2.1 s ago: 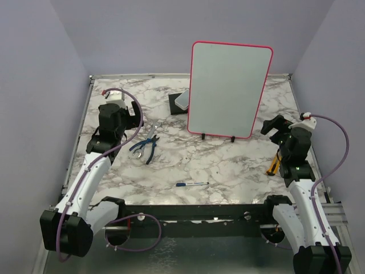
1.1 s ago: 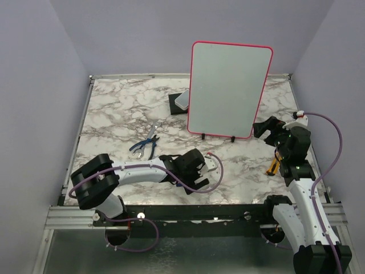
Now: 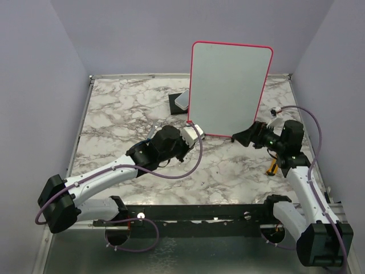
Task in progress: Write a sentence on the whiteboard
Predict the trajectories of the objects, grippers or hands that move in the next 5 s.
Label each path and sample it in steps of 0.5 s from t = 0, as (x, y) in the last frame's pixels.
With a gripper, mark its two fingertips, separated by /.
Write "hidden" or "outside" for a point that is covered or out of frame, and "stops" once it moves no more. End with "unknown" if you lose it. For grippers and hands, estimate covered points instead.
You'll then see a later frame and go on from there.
white marker pen: hidden (202, 159) hidden hidden hidden hidden (202, 135) stops
robot's left gripper: (193, 147)/(193, 147) (199, 160)/(199, 160) (200, 164)/(200, 164) (199, 166)/(199, 166) (199, 167)/(199, 167) (182, 135)/(197, 149) (173, 123)/(186, 122) (184, 122)/(192, 119) (190, 123)/(193, 121) stops
robot's right gripper: (233, 135)/(244, 135) (209, 150)/(212, 147) (201, 162)/(203, 160) (199, 164)/(201, 162) (199, 164)/(199, 164) (204, 152)/(204, 151) (208, 134)/(208, 134) stops

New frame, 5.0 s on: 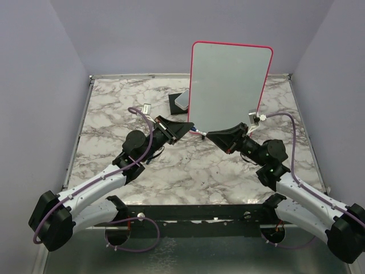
white marker pen: (204, 134) (203, 136) (206, 135) (211, 135) (214, 135) (216, 136) (218, 136) (222, 134) (228, 126) (226, 112) (223, 94)
blue marker cap: (191, 128) (187, 129) (178, 130) (169, 135) (177, 163) (179, 172) stops
robot's left gripper: (192, 123)/(192, 122) (189, 126)/(190, 125) (173, 115)/(173, 115) (169, 133)/(170, 132) (179, 165)/(181, 165) (181, 170)/(182, 170) (179, 170)/(187, 170) (174, 152)/(193, 152) (165, 117)/(185, 118) (165, 91)/(184, 94) (182, 82)/(195, 87)
robot's right gripper: (208, 132)/(208, 132) (207, 135)/(207, 135) (209, 136)/(209, 136) (216, 134)/(216, 134) (218, 135)/(219, 134) (220, 135)/(220, 135) (222, 135)/(222, 135) (226, 135)/(226, 135) (230, 126)/(231, 126) (228, 112)/(229, 112) (224, 93)/(225, 93)

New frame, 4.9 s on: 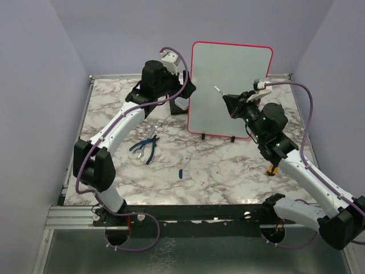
white marker pen: (224, 95) (218, 87) (215, 87) (215, 87) (215, 89) (215, 90) (214, 84) (211, 77) (211, 74) stops
robot's left gripper: (180, 82)/(194, 87) (189, 81)/(196, 84) (188, 83)/(195, 87) (188, 87)/(195, 90) (191, 93)/(197, 97) (191, 95)/(198, 99) (191, 97)/(200, 101) (192, 88)/(201, 92) stops
robot's right gripper: (226, 95)/(226, 95) (219, 86)/(220, 86) (217, 87)/(218, 86) (216, 87)/(217, 87) (216, 89)/(217, 89) (217, 90)/(218, 89) (215, 85)/(215, 84) (212, 74)/(213, 74) (213, 73)/(213, 73) (210, 71)/(211, 71) (210, 72)/(210, 72)

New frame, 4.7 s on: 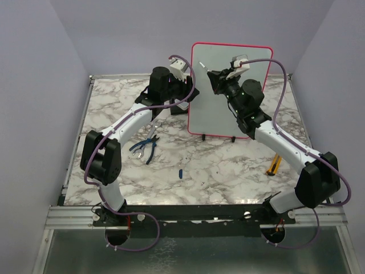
robot's right gripper: (210, 71)/(211, 71) (210, 73)/(210, 73) (209, 79)/(210, 79) (211, 75)/(212, 75) (209, 71)/(209, 71) (210, 70)/(210, 70) (212, 71)/(213, 70) (211, 73)/(212, 73) (209, 73)/(210, 73) (210, 74)/(211, 73) (212, 76)/(213, 76)

